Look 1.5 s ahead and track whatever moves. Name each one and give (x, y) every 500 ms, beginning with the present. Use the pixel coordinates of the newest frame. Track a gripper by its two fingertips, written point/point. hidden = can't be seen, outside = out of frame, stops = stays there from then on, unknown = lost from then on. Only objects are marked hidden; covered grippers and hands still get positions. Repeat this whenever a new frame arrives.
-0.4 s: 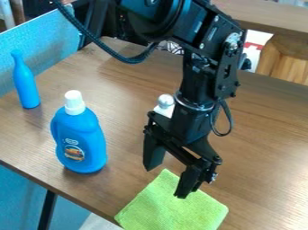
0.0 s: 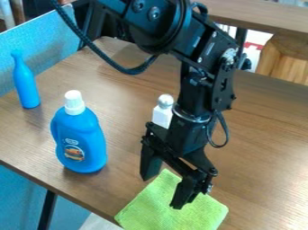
green cloth: (172, 213) (176, 208) (194, 187) (213, 165)
black robot gripper: (146, 179)/(176, 207) (146, 189)/(175, 218) (168, 168)/(198, 192) (189, 146)/(220, 167)

